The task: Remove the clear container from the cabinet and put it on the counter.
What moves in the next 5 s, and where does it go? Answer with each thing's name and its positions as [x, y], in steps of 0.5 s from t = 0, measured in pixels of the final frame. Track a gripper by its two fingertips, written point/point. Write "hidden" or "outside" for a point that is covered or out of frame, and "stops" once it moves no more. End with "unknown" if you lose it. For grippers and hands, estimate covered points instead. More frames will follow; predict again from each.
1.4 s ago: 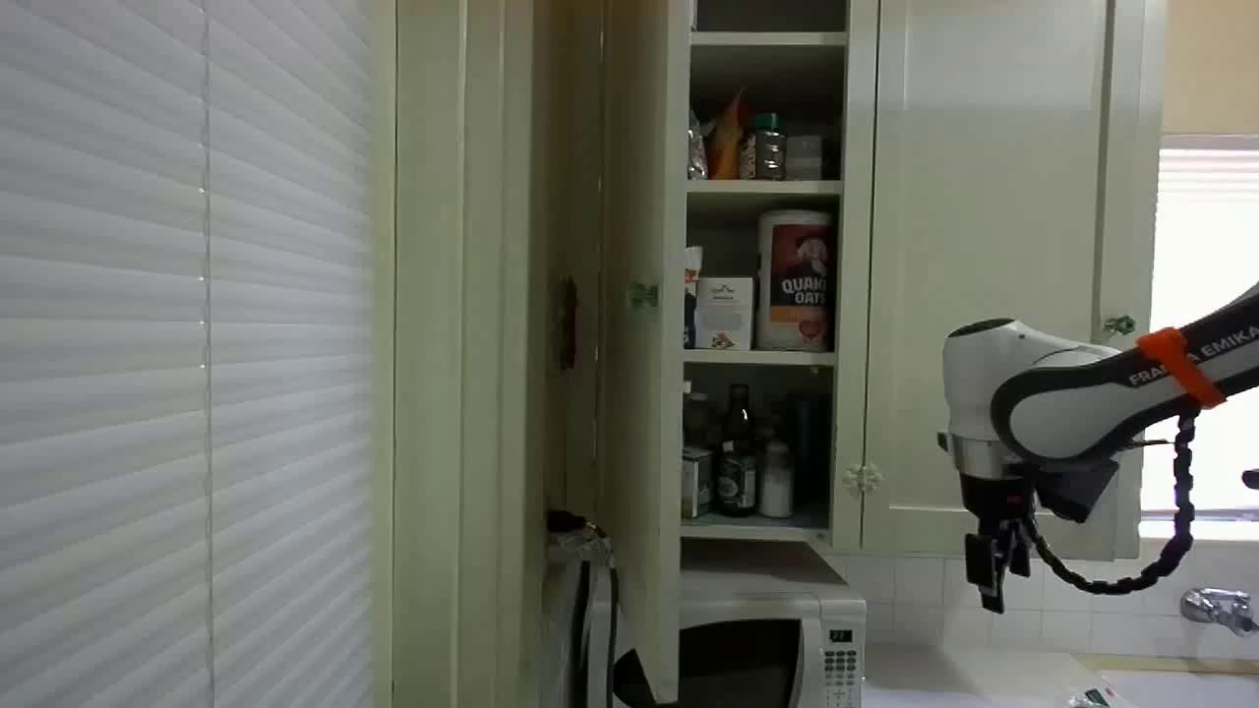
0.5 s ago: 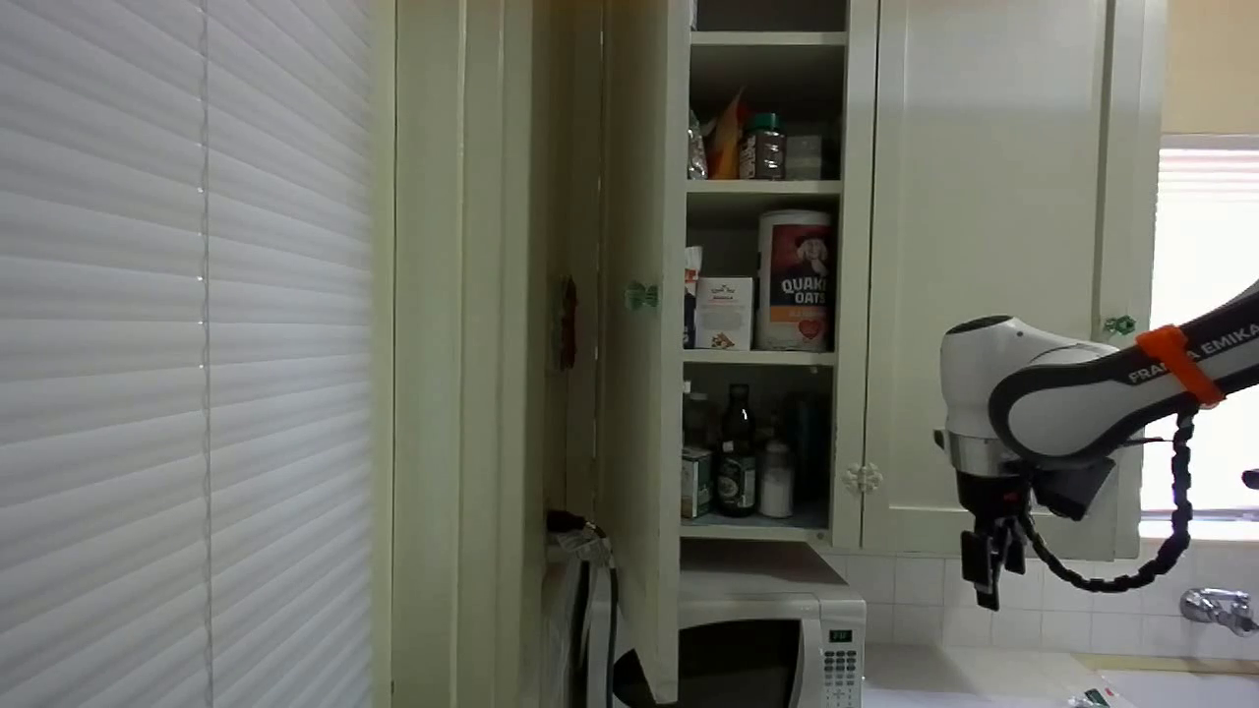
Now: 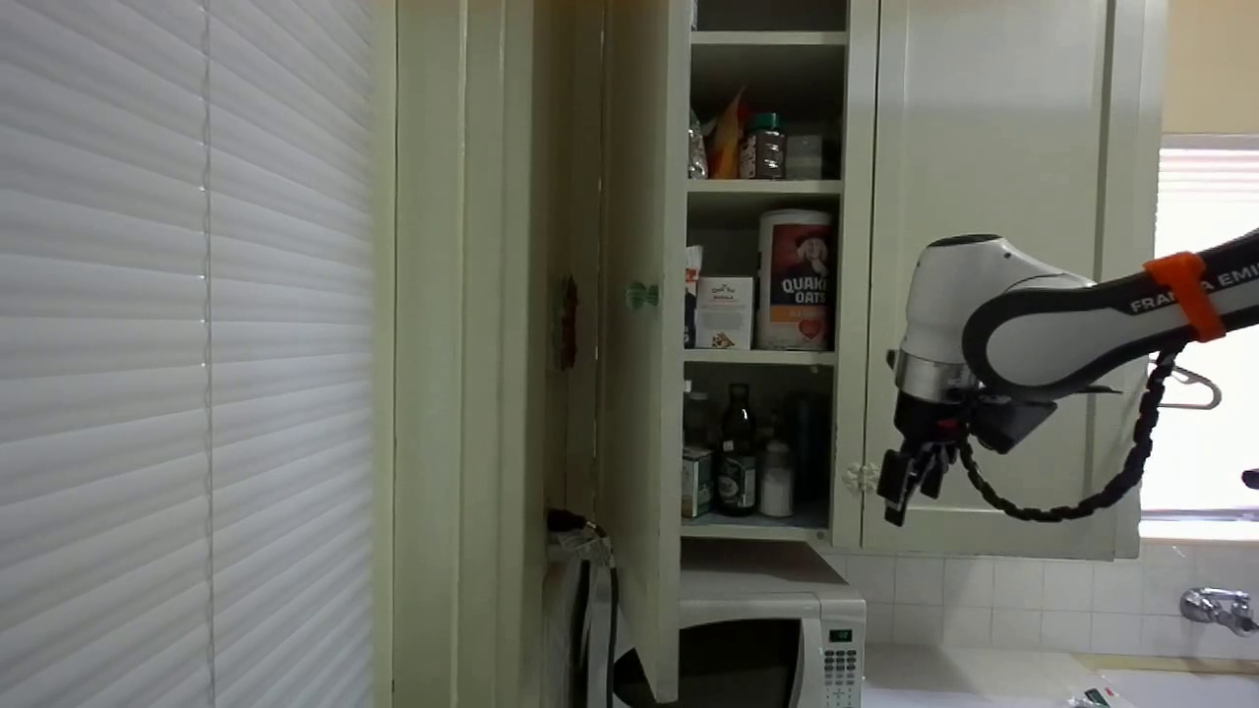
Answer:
gripper: [926, 493]/[894, 518] [868, 448]/[823, 456] [866, 443]/[819, 449] [800, 423]/[754, 422] [768, 422]/[722, 417] [761, 420]/[714, 414] [744, 409]/[697, 407] [712, 423]/[664, 425] [705, 432]/[657, 434] [703, 431]/[655, 432] [689, 428]/[642, 425]

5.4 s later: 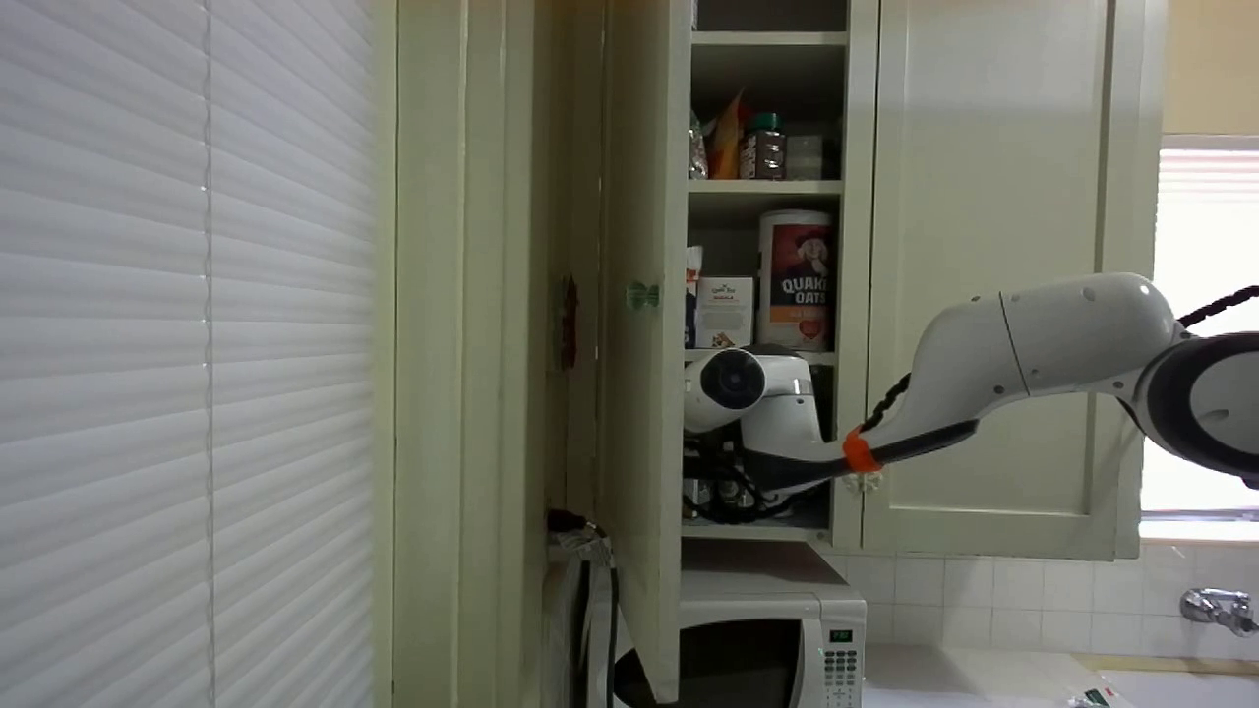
clear bottle with dark liquid: hidden hidden hidden hidden hidden hidden hidden [713, 556] [750, 574] [756, 581] [789, 651]
gripper: [679, 422]/[632, 418] [673, 415]/[628, 412] [657, 415]/[634, 414] [656, 415]/[634, 414] [654, 417]/[631, 414] [668, 422]/[644, 420] [695, 442]/[672, 439] [724, 487]/[704, 486] [761, 506]/[743, 508] [760, 509]/[742, 512] [783, 568]/[774, 574]

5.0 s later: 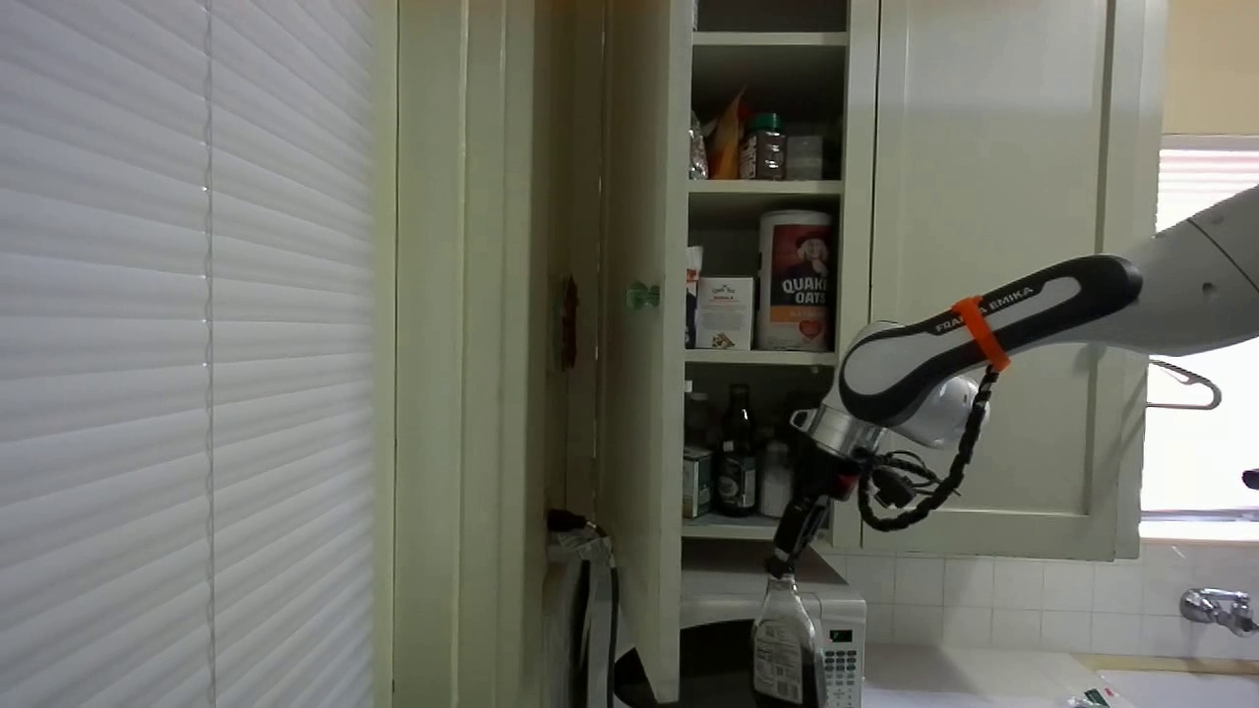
clear bottle with dark liquid: [789, 651] [820, 666] [851, 680] [876, 688] [901, 696] [915, 702] stops
gripper: [783, 568]/[774, 574] [848, 601]/[848, 611] [841, 600]/[840, 611] [880, 631]/[883, 646] [912, 656]/[917, 672] [911, 660]/[916, 677] [920, 669]/[922, 686] [927, 667]/[923, 682] [935, 671]/[925, 683] [934, 665]/[919, 675] [940, 650]/[908, 664]

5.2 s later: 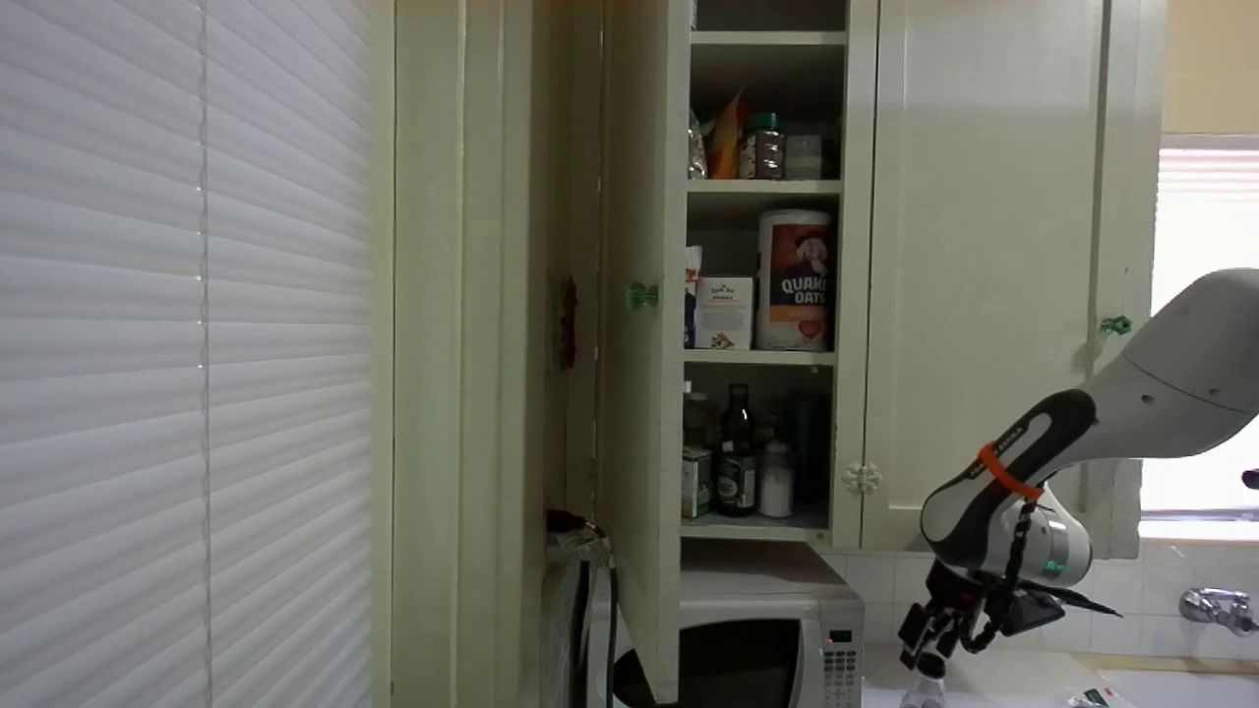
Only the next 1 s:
gripper: [940, 654]/[907, 666] [948, 673]/[912, 681] [991, 628]/[950, 636]

